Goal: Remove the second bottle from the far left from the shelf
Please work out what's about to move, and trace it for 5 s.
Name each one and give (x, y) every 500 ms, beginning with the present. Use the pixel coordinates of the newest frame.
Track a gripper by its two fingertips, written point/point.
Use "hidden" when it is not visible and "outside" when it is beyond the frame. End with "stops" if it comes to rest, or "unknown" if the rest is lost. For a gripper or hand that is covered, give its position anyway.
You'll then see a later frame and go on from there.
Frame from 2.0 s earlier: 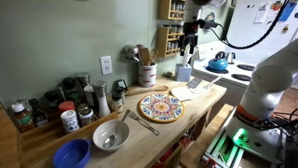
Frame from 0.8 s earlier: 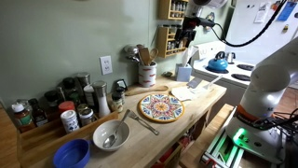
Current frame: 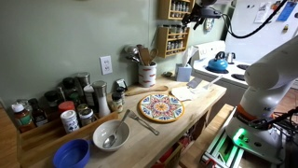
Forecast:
gripper: (193, 29)/(183, 29) (193, 29)/(182, 29) (187, 29)/(177, 29) (183, 29)/(173, 29) (180, 30)/(172, 29) (177, 30)/(172, 29) (177, 30)/(172, 30) (176, 29)/(170, 29) (175, 29)/(169, 29) stops

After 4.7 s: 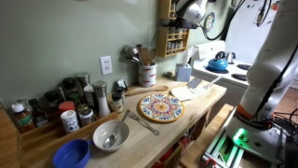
small glass spice bottle with black cap: (173, 30) (173, 30) (173, 29) (173, 28) (174, 28) (176, 28) (178, 30) (178, 34) (177, 39) (175, 45) (174, 54)
gripper: (174, 29)/(169, 29) (174, 29)/(170, 29) (175, 25)/(170, 25) (175, 25)/(171, 24) (176, 25)/(171, 25) (177, 25)/(173, 24) (182, 27)/(178, 26) (180, 31)/(176, 31) (178, 38)/(174, 38) (177, 40)/(174, 40) (175, 52)/(172, 53)

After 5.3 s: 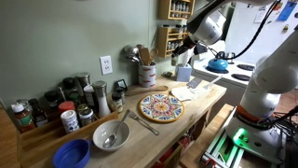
small glass spice bottle with black cap: (175, 59) (171, 65) (169, 68) (169, 69) (168, 69) (167, 70) (167, 71) (166, 74) (164, 72) (163, 74) (162, 74)
gripper: (176, 56)/(172, 57) (172, 61)/(168, 63) (170, 63)/(166, 64) (170, 65)/(166, 65) (170, 65)/(165, 66) (168, 66)/(164, 66) (169, 68)/(164, 69) (168, 71)/(163, 72) (165, 69)/(161, 69) (165, 73)/(161, 74) (164, 72)/(160, 74)

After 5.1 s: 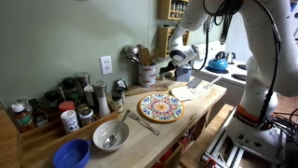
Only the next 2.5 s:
gripper: (164, 72)/(160, 74) (166, 74)/(160, 76) (169, 73)/(163, 76) (170, 76)/(164, 79) (172, 76)/(166, 78) (172, 68)/(166, 69)

